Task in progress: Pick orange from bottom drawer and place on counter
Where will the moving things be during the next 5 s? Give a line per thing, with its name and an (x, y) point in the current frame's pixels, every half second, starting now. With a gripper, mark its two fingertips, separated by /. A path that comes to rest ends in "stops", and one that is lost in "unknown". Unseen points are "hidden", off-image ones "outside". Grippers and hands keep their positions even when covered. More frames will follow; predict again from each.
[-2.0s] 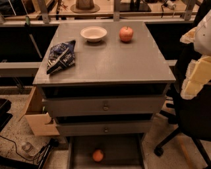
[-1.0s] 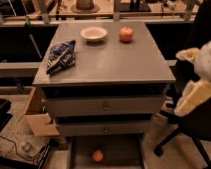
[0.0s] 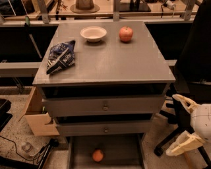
white gripper with yellow fingers: (173, 96)/(167, 153) (166, 103)/(158, 157) (158, 113)/(151, 161) (151, 124)/(146, 165) (144, 136)/(140, 168) (134, 137)/(129, 168) (123, 138)/(119, 168) (120, 143)/(115, 168) (117, 144)/(113, 168) (113, 141)/(110, 168) (107, 138)/(104, 168)

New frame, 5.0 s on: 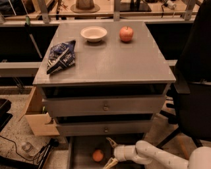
white gripper with yellow fingers: (107, 138)/(104, 168) (104, 137)/(100, 167) (103, 136)/(100, 165) (103, 136)/(101, 164) (104, 137)/(103, 165) (100, 140)/(100, 166) (97, 143)/(96, 166) (95, 147)/(94, 163) (95, 148)/(94, 162) (96, 148)/(95, 163) (98, 147)/(96, 163)

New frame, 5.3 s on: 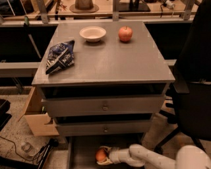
orange: (101, 155) (110, 157) (118, 158) (126, 156) (132, 149) (134, 147) (144, 135) (158, 118) (168, 96) (165, 73) (159, 61)
white gripper with yellow fingers: (100, 147)/(97, 163) (109, 149)/(105, 164) (117, 150)/(112, 165) (125, 147)/(118, 162) (132, 140)/(123, 154) (134, 137)/(125, 152) (145, 125)/(134, 140) (160, 108)/(146, 123) (171, 87)/(155, 102) (168, 64)/(153, 80) (163, 53)/(148, 69)

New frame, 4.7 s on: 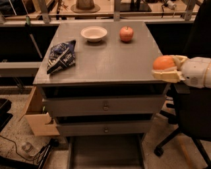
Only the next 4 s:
orange: (164, 65) (157, 59) (147, 54) (136, 50) (128, 52) (124, 53) (124, 53) (124, 54) (126, 54)
white gripper with yellow fingers: (167, 56)/(152, 72) (160, 51)/(145, 67) (150, 46)/(137, 63) (138, 43)/(127, 58) (130, 45)/(120, 60) (127, 47)/(116, 61) (126, 47)/(116, 61) (126, 46)/(116, 63) (127, 45)/(118, 70)

